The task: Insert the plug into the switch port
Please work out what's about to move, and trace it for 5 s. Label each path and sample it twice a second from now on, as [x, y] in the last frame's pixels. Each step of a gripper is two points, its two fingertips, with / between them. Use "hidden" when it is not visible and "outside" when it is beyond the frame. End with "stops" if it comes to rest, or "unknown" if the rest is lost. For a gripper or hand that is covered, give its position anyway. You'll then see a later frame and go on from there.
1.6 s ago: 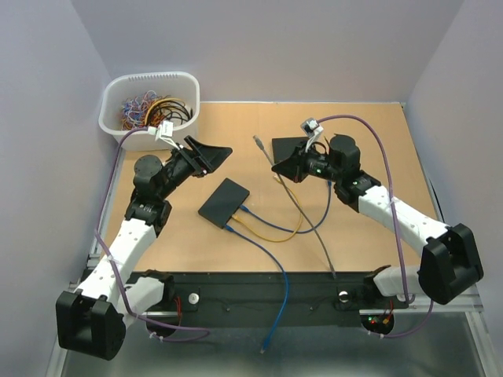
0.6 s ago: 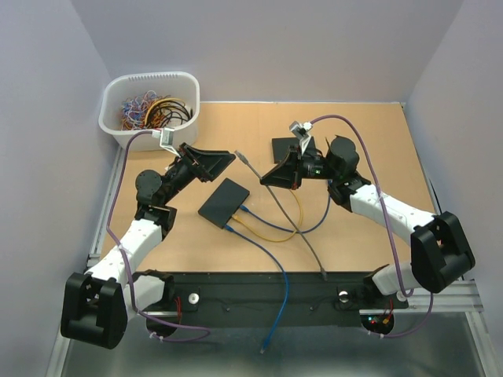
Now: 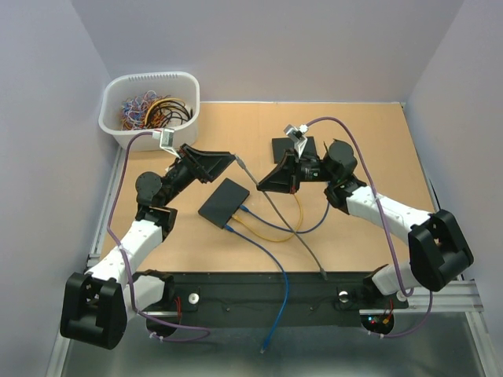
grey network cable: [281, 217] [280, 219] [279, 221] [277, 223] [276, 225] [268, 226] [268, 232] [268, 234] [269, 235] [274, 235] [304, 232]
robot's left gripper: [229, 152]/[234, 155] [228, 152]/[232, 155] [230, 153]/[233, 155] [231, 154]/[232, 155] [233, 154]/[234, 154] [227, 160]/[228, 159] [227, 162]/[228, 161] [228, 163]/[228, 163] [228, 163]/[229, 163] [227, 165]/[234, 160] [229, 167]/[239, 161]
robot's right gripper: [256, 187]/[256, 187] [253, 188]/[253, 188] [253, 188]/[253, 188] [252, 187]/[252, 187] [251, 190]/[250, 184] [242, 174]/[249, 168] [236, 179]/[242, 174] [231, 176]/[237, 171] [232, 175]/[233, 174] [234, 176]/[234, 176] [288, 168]/[289, 168]

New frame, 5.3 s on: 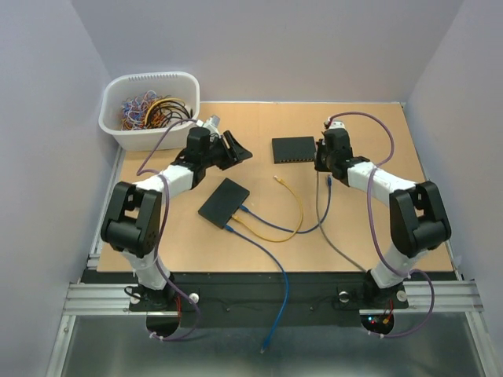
grey network cable: [321, 225] [330, 217] [328, 206] [323, 198] [314, 197] [314, 197] [312, 213] [307, 242] [304, 241] stops
black network switch: [294, 150] [294, 150] [293, 150] [273, 155] [250, 168] stops
black network switch: [224, 203] [224, 203] [224, 203] [224, 203] [217, 217] stops
robot's left gripper: [241, 159]/[251, 154] [254, 150]/[262, 146] [265, 156]/[273, 152] [257, 170]/[264, 166] [241, 187]/[249, 184] [224, 170]/[233, 166] [221, 153]/[230, 149] [230, 147]/[239, 144] [234, 158]/[243, 155] stops
robot's right gripper: [318, 161]/[319, 161] [325, 155]/[326, 155] [316, 147]/[316, 147] [294, 146]/[295, 146] [269, 155]/[270, 155] [271, 154]/[271, 154] [273, 159]/[274, 159] [262, 195]/[263, 195] [259, 193]/[260, 192] [258, 188]/[259, 188] [258, 186]/[259, 186]

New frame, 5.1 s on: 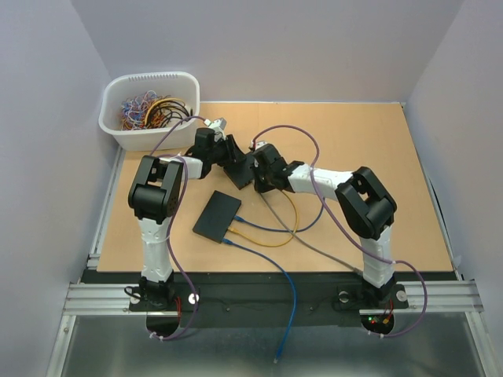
grey network cable: [301, 240] [300, 240] [300, 240] [300, 239] [302, 238] [305, 236] [308, 233] [309, 233] stops
black network switch: [249, 168] [249, 168] [249, 168] [250, 168] [251, 169] [252, 170] [252, 169] [254, 165] [257, 163] [261, 162] [268, 164]
robot's left gripper: [238, 159]/[246, 157] [238, 159]/[247, 158] [239, 159]/[247, 159] [240, 160]/[248, 160] [240, 162]/[248, 163] [243, 164]/[251, 166] [243, 164]/[251, 165] [244, 160]/[253, 162] [252, 157]/[261, 159] [260, 151]/[268, 152] [261, 156]/[271, 155]
robot's right gripper: [258, 186]/[258, 186] [258, 187]/[258, 186] [259, 184]/[260, 183] [260, 183]/[261, 183] [261, 184]/[262, 183] [261, 186]/[262, 186] [260, 183]/[260, 183] [259, 181]/[260, 180] [263, 181]/[263, 180] [267, 178]/[268, 178] [252, 155]/[264, 152]

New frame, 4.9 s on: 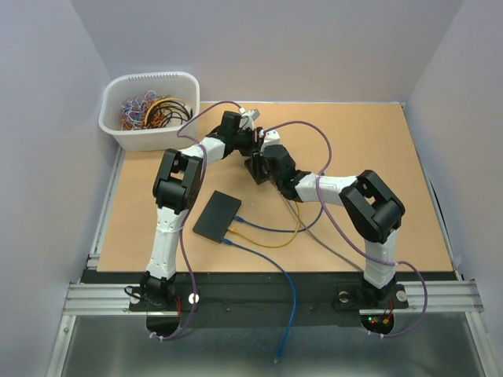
grey network cable: [312, 233] [313, 234] [314, 234] [314, 234] [309, 237] [304, 242] stops
black network switch: [267, 163] [270, 165] [270, 165] [270, 165] [259, 171] [244, 179] stops
robot's left gripper: [262, 155]/[271, 155] [245, 142]/[257, 140] [247, 161]/[260, 159] [249, 174]/[262, 172] [242, 174]/[255, 172] [229, 168]/[243, 165] [219, 151]/[235, 148] [205, 150]/[221, 148] [170, 168]/[188, 161] [155, 187]/[170, 178] [143, 192]/[160, 182]
robot's right gripper: [253, 162]/[263, 160] [259, 144]/[275, 141] [294, 143]/[308, 146] [282, 154]/[292, 157] [268, 160]/[276, 163] [252, 168]/[261, 170] [252, 144]/[270, 142] [260, 198]/[273, 185] [275, 234]/[285, 222] stops

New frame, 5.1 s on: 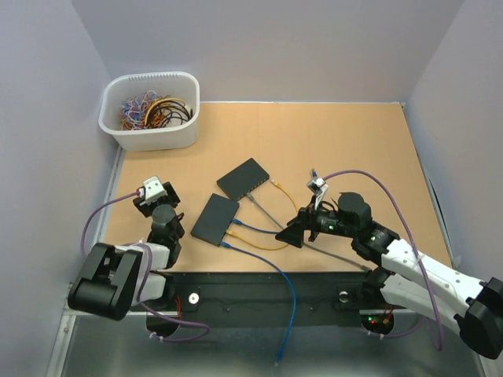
robot's left gripper: [143, 193]/[161, 184] [153, 192]/[173, 188] [153, 188]/[173, 184] [151, 188]/[175, 183] [151, 188]/[175, 183] [152, 187]/[176, 182] stops
robot's right gripper: [275, 236]/[285, 225] [274, 237]/[284, 226] [272, 237]/[283, 227] [271, 237]/[281, 225] [262, 235]/[272, 225] [265, 206]/[283, 194] [319, 171]/[345, 170] [351, 182]/[376, 188] [347, 180]/[371, 184] [343, 178]/[366, 180] [343, 178]/[366, 180]

